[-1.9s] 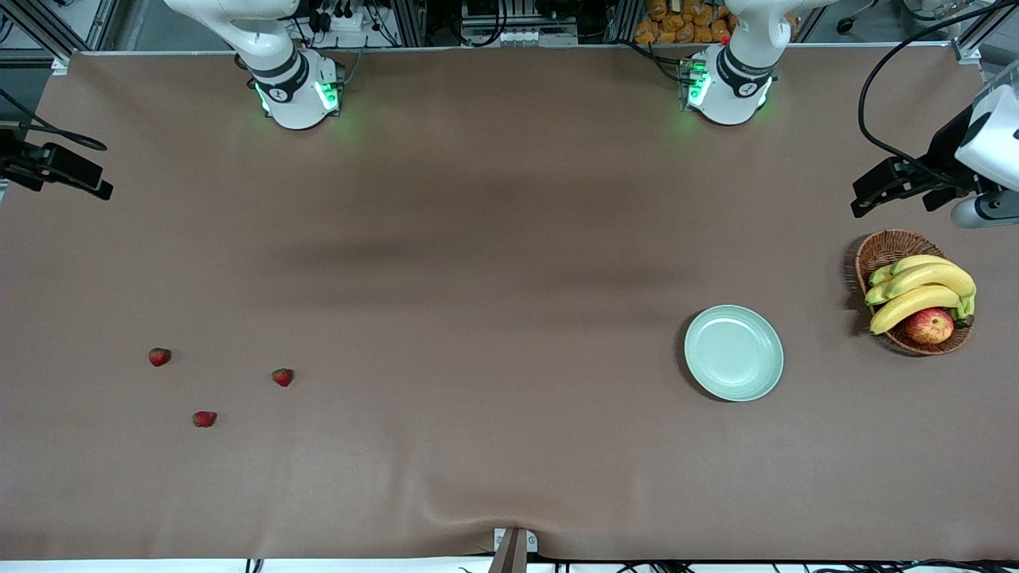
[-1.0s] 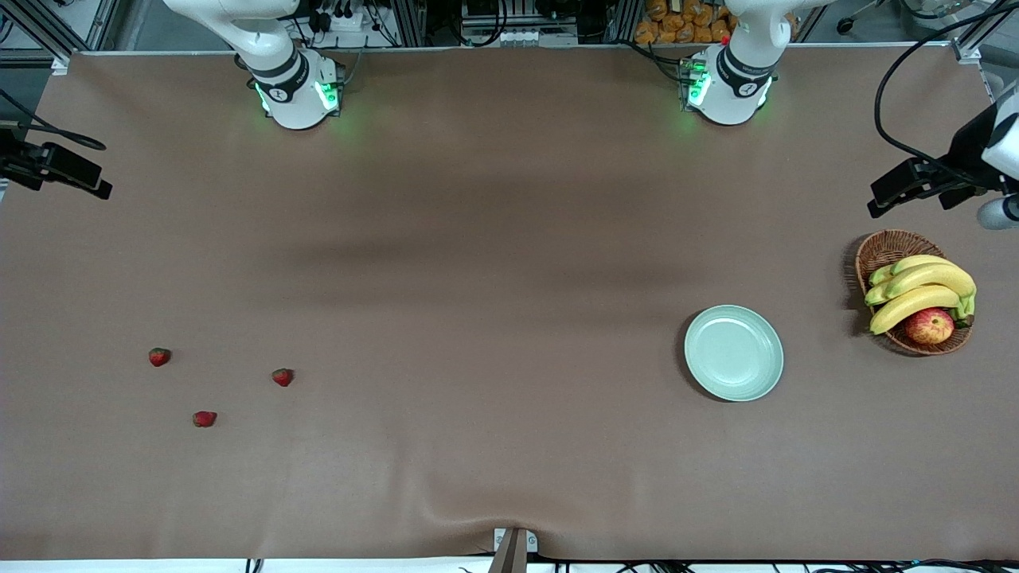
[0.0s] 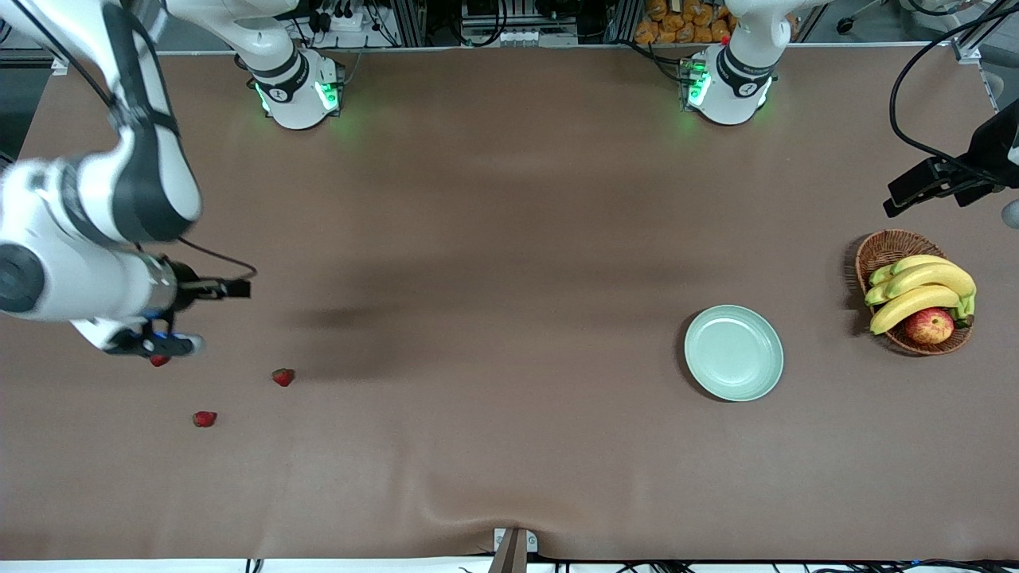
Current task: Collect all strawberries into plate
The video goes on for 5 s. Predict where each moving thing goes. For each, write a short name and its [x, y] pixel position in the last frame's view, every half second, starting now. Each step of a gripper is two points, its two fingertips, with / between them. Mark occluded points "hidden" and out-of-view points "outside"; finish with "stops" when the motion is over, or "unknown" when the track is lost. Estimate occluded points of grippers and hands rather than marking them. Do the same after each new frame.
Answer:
robot's right gripper: [196, 290]/[247, 290] [241, 340]/[286, 339] [252, 366]/[295, 360] [251, 382]/[294, 376] [252, 384]/[294, 378] [255, 382]/[295, 376] [272, 379]/[287, 377] [268, 386]/[284, 381] [384, 364]/[398, 353] [499, 343]/[510, 331] [550, 324]/[559, 312]

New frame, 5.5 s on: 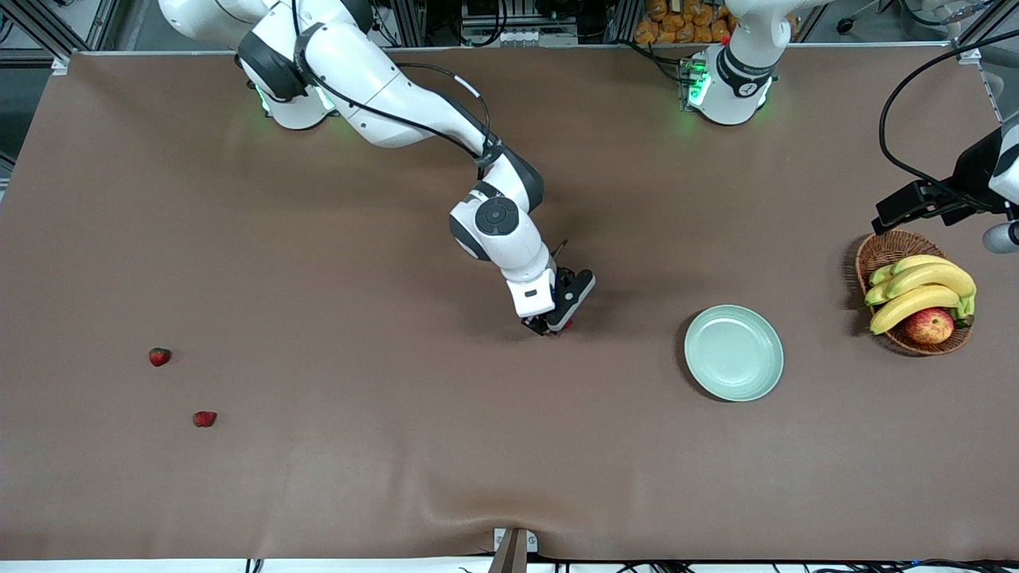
robot's left gripper: [878, 229]/[941, 219] [870, 232]/[932, 222] [842, 238]/[904, 230] [778, 266]/[835, 256] [730, 281]/[782, 265] [676, 304]/[722, 281] [617, 325]/[657, 296] [567, 327]/[601, 297] [557, 333]/[590, 303] [544, 333]/[575, 304] [545, 330]/[572, 306]
robot's right gripper: [554, 330]/[570, 309] [517, 361]/[549, 329] [370, 429]/[415, 406] [221, 453]/[271, 444] [163, 436]/[210, 435] [171, 425]/[214, 429] [184, 417]/[226, 419] [186, 418]/[226, 418] [199, 420]/[214, 419] [191, 426]/[207, 426] [193, 426]/[209, 425]

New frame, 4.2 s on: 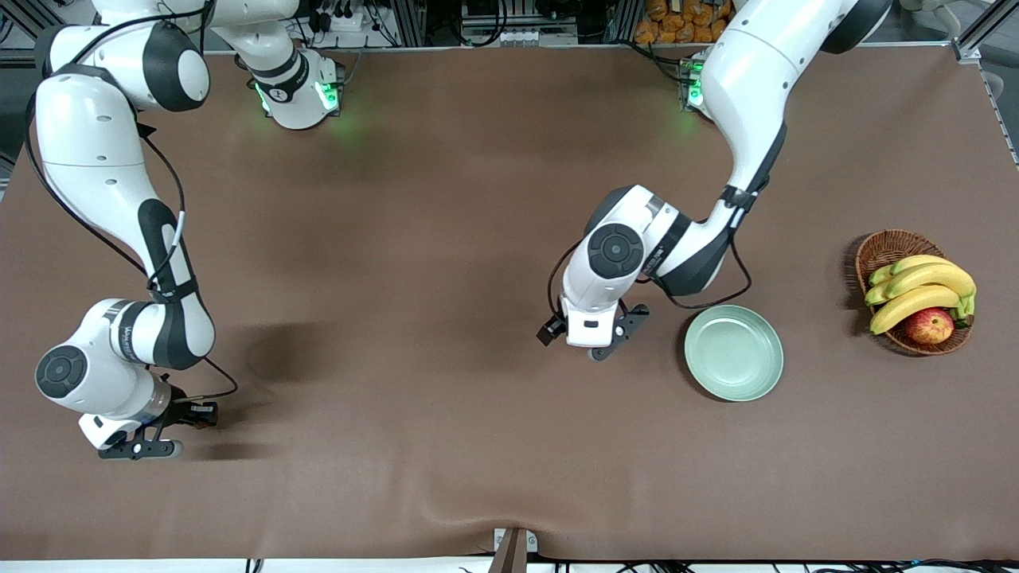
red strawberry: [204, 419] [202, 419] [199, 419] [196, 416] [204, 414] [239, 415] [290, 426] [353, 417] [419, 403] [487, 376] [547, 343]
robot's left gripper: [551, 335]/[582, 305] [543, 331]/[573, 303] [543, 328]/[570, 305] [549, 327]/[570, 310] [555, 324]/[566, 316] [571, 343]/[582, 333] [626, 362]/[639, 352] [716, 376]/[730, 369] [750, 369]/[764, 363] [747, 365]/[761, 359] [743, 352]/[756, 346]
robot's right gripper: [196, 421]/[212, 420] [189, 428]/[206, 428] [193, 423]/[209, 421] [189, 418]/[206, 416] [194, 415]/[211, 413] [230, 418]/[247, 415] [280, 432]/[298, 426] [338, 427]/[355, 420] [398, 415]/[414, 406] [495, 384]/[508, 373] [540, 352]/[551, 340]

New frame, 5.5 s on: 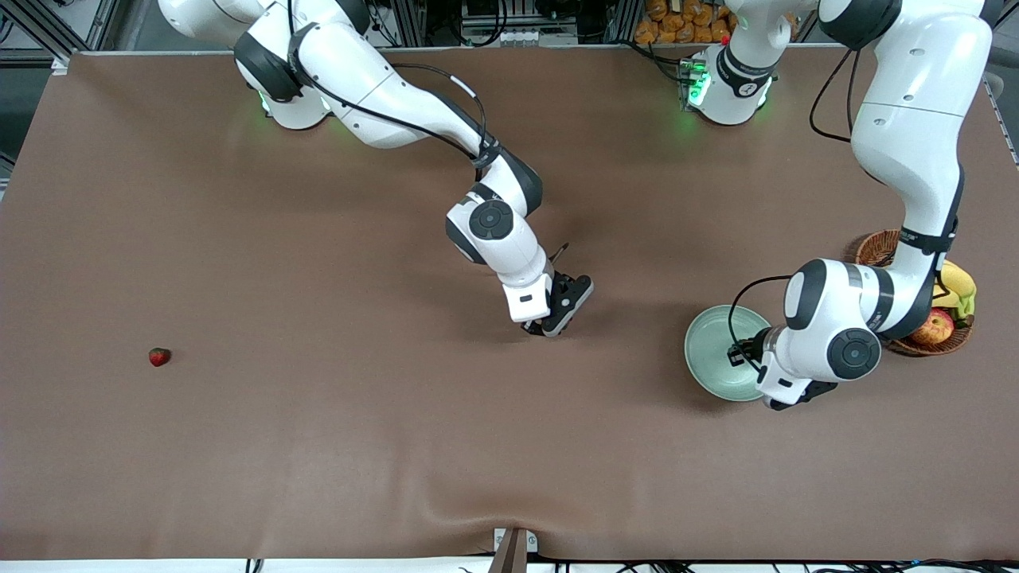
red strawberry: [565, 322] [570, 320] [570, 320] hidden hidden hidden hidden hidden hidden hidden [719, 354]
robot's left gripper: [737, 348]/[751, 343] [735, 354]/[760, 344] [703, 360]/[743, 344] [586, 332]/[627, 317] [555, 332]/[594, 320] [556, 333]/[587, 323] [561, 331]/[582, 324] [563, 326]/[576, 322] [609, 343]/[623, 337] [707, 360]/[721, 354] [718, 357]/[732, 352]
robot's right gripper: [557, 330]/[567, 318] [549, 334]/[571, 306] [518, 350]/[549, 317] [435, 388]/[474, 359] [279, 425]/[326, 410] [164, 389]/[208, 386] [105, 347]/[148, 351] [119, 346]/[158, 355] [132, 349]/[171, 357] [151, 352]/[166, 355] [160, 362]/[173, 364]

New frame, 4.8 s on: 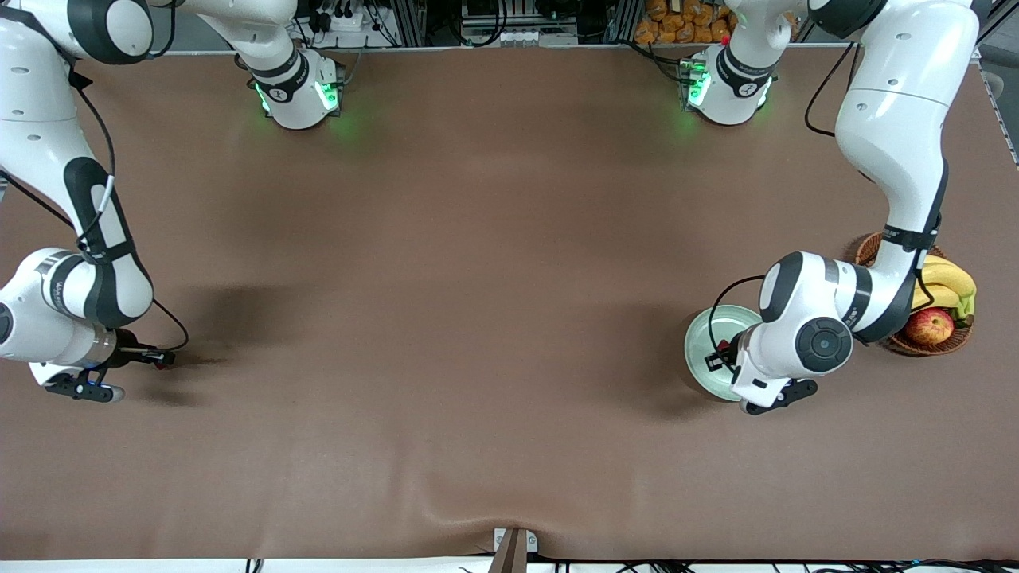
red strawberry: [721, 350] [716, 362] [712, 371] [712, 371] [712, 371] [712, 371] [712, 371] hidden hidden hidden [712, 371]
red strawberry: [162, 360] [195, 369] [251, 374] [321, 367] [431, 345] [514, 328] hidden hidden hidden hidden hidden
robot's left gripper: [718, 357]/[732, 351] [721, 366]/[751, 354] [745, 373]/[790, 355] [734, 356]/[782, 340] [732, 352]/[780, 336] [727, 348]/[775, 332] [692, 341]/[739, 326] [634, 344]/[676, 327] [546, 316]/[584, 297] [552, 295]/[582, 277] [564, 289]/[575, 281]
robot's right gripper: [156, 355]/[169, 358] [172, 373]/[187, 373] [241, 372]/[257, 369] [306, 366]/[321, 361] [408, 352]/[421, 344] [522, 318]/[532, 308] [559, 290]/[571, 274] [523, 324]/[552, 292] [386, 353]/[432, 325] [175, 317]/[234, 303] [68, 247]/[129, 241]

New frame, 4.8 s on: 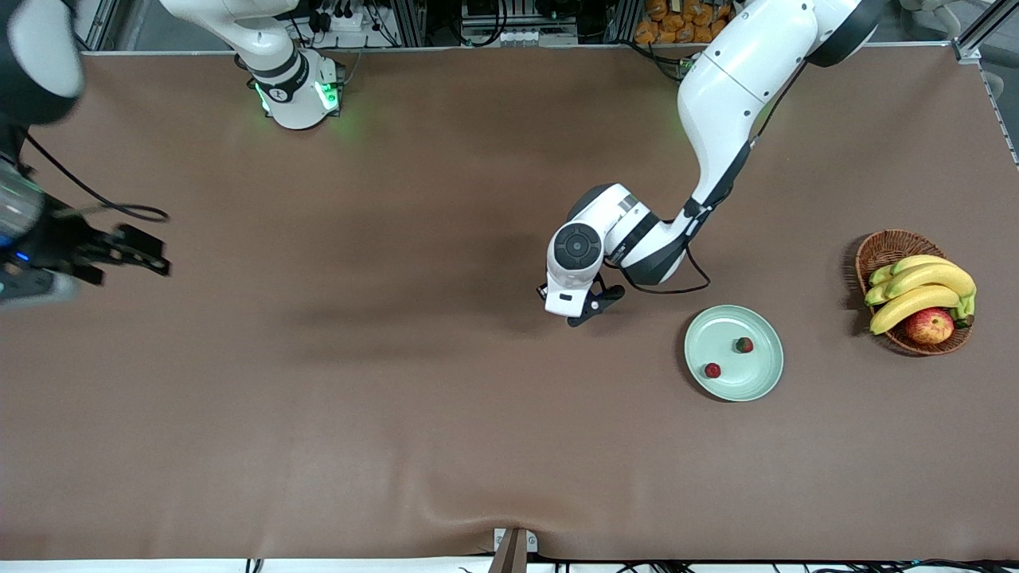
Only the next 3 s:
robot's left gripper: [556, 290]/[578, 275] [574, 301]/[586, 293] [663, 344]/[676, 336] [717, 347]/[731, 340] [731, 364]/[772, 344] [797, 340]/[851, 321] [843, 302]/[904, 286]
robot's right gripper: [105, 278]/[166, 269] [56, 218]/[117, 216] [29, 188]/[94, 194] stops

